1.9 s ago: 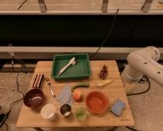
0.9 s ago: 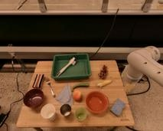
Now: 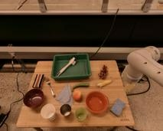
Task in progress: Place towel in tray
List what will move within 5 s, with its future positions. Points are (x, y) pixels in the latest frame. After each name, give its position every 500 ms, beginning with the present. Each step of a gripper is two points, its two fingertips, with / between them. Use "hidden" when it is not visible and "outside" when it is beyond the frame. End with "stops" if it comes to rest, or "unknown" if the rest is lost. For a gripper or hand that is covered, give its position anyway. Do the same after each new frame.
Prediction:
robot's right gripper: (125, 93)/(121, 78) (125, 93)/(121, 78) (124, 93)/(119, 78) (108, 93)/(103, 79) (89, 92)/(82, 79) (79, 94)/(71, 83) (73, 95)/(64, 85) (69, 96)/(61, 87) (68, 98)/(60, 88) (68, 100)/(60, 90) (66, 100)/(61, 94)

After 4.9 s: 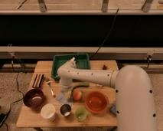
light blue towel: (65, 96) (65, 97) (65, 98) (65, 98) (65, 98) (65, 98) (65, 98) (64, 97) (63, 95) (62, 87) (63, 77)
robot's right gripper: (67, 101)/(61, 93) (65, 98)/(64, 97) (67, 99)/(63, 94) (70, 100)/(59, 89) (69, 100)/(58, 88) (69, 100)/(58, 89) (69, 101)/(60, 90) (66, 98)/(62, 94) (63, 94)/(63, 93) (63, 86)/(62, 85) (65, 75)/(65, 74)

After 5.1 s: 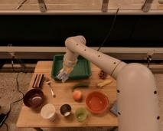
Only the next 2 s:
light blue towel: (63, 76) (66, 74) (73, 68) (78, 65) (76, 67)
robot's right gripper: (66, 75)/(65, 74) (67, 73)/(67, 72) (79, 64)/(78, 63) (80, 67)/(78, 61) (81, 71)/(76, 60)

